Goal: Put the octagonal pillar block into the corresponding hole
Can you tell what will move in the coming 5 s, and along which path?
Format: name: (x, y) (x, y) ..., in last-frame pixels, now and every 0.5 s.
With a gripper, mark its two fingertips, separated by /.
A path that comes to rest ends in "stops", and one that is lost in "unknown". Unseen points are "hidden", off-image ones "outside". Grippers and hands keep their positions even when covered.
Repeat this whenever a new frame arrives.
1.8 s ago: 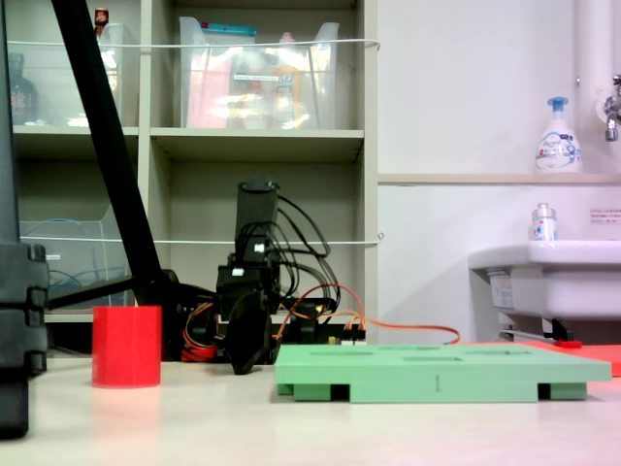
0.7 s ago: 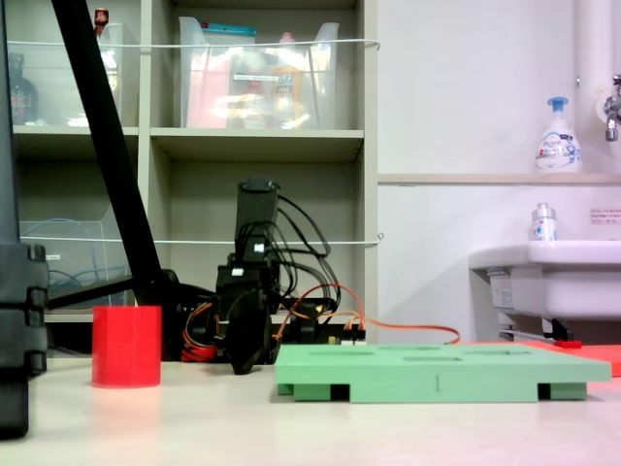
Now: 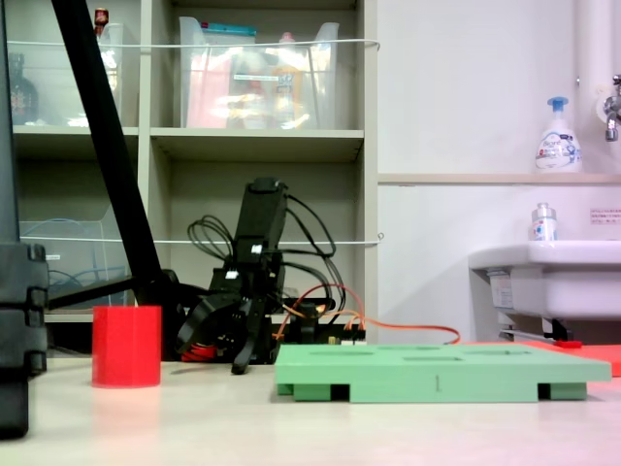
gripper: (224, 414)/(243, 389) (222, 356)/(247, 345) (213, 295)/(268, 285) (209, 272)/(255, 265) (204, 267)/(218, 266) (180, 273)/(175, 269) (175, 275)/(172, 267) (175, 277)/(180, 269) (178, 281)/(191, 273) (181, 281)/(197, 276) (194, 284)/(213, 288)

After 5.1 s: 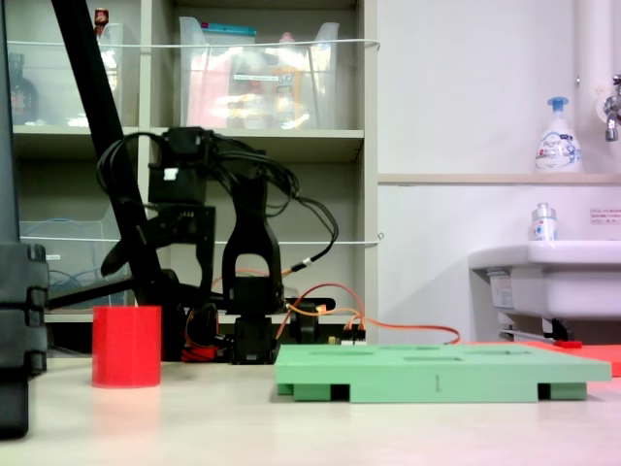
red octagonal pillar block: (126, 347) (126, 347) (126, 347) (127, 347) (128, 347) (129, 347) (129, 344) (131, 339) (140, 331) (152, 314) (198, 272)
gripper: (195, 285)/(213, 290) (191, 295)/(206, 297) (191, 306)/(203, 313) (189, 316)/(199, 326) (187, 327)/(194, 339) (186, 331)/(193, 345) (187, 338)/(192, 349) (185, 337)/(190, 346) (193, 318)/(197, 322) (201, 302)/(206, 305) (213, 276)/(241, 268)

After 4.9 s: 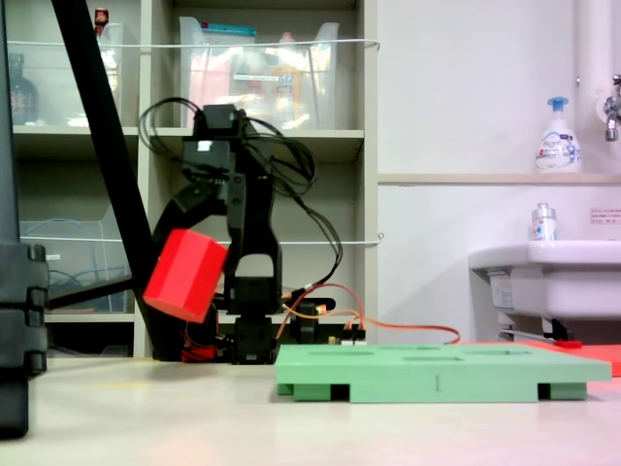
red octagonal pillar block: (185, 276) (251, 259) (307, 252) (347, 258) (371, 261) (396, 270) (408, 277) (409, 293) (405, 302) (404, 308) (408, 311)
gripper: (209, 279)/(231, 272) (233, 262)/(281, 249) (267, 257)/(329, 245) (295, 259)/(362, 251) (311, 263)/(376, 258) (333, 273)/(397, 267) (347, 278)/(409, 272) (349, 289)/(409, 285) (346, 298)/(406, 294) (347, 305)/(408, 300) (349, 312)/(411, 308)

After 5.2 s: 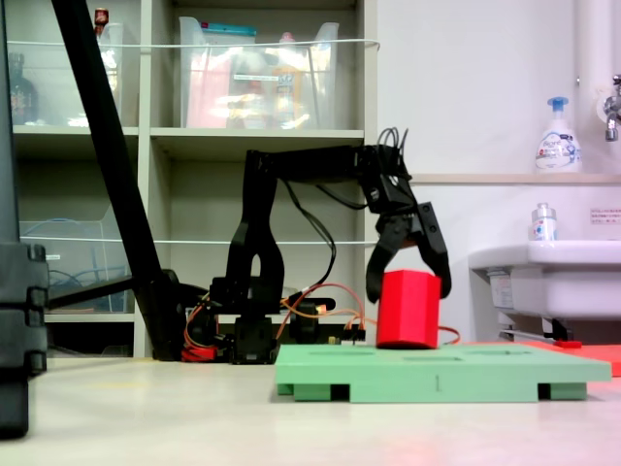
red octagonal pillar block: (408, 311) (408, 311) (413, 311) (412, 311) (411, 312) (411, 312) (410, 313) (408, 316) (405, 315) (398, 308) (391, 301)
gripper: (351, 314)/(412, 310) (354, 316)/(414, 312) (359, 317)/(418, 313) (357, 321)/(415, 318) (348, 327)/(406, 327) (339, 329)/(400, 328) (336, 329)/(399, 328) (339, 324)/(398, 323) (339, 319)/(397, 317) (331, 306)/(389, 301) (329, 303)/(386, 296)

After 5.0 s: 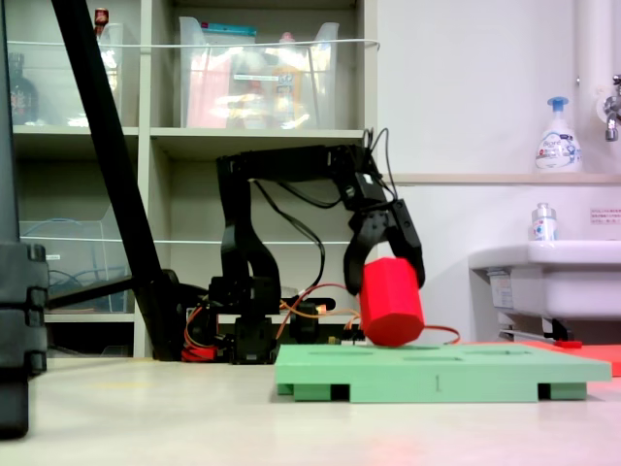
red octagonal pillar block: (391, 301) (389, 304) (387, 308) (393, 310) (397, 313) (399, 313) (405, 313) (409, 314) (411, 321) stops
gripper: (329, 303)/(386, 296) (326, 304)/(385, 298) (327, 312)/(389, 304) (338, 313)/(401, 304) (342, 313)/(405, 304) (345, 312)/(409, 302) (351, 311)/(414, 301) (354, 311)/(416, 301) (357, 315)/(420, 306) (357, 324)/(420, 317) (355, 329)/(419, 322)

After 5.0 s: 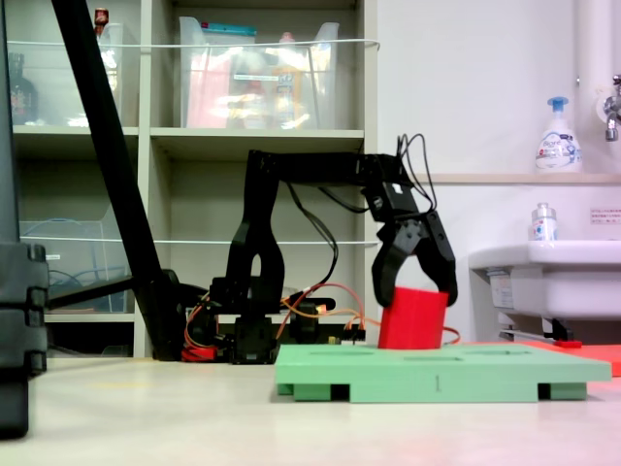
red octagonal pillar block: (412, 325) (411, 340) (409, 341) stops
gripper: (355, 329)/(419, 322) (352, 335)/(415, 330) (349, 337)/(413, 333) (314, 308)/(414, 300) (291, 260)/(386, 242) (242, 288)/(291, 249) (246, 377)/(247, 335) (254, 417)/(254, 378) (254, 416)/(254, 386) stops

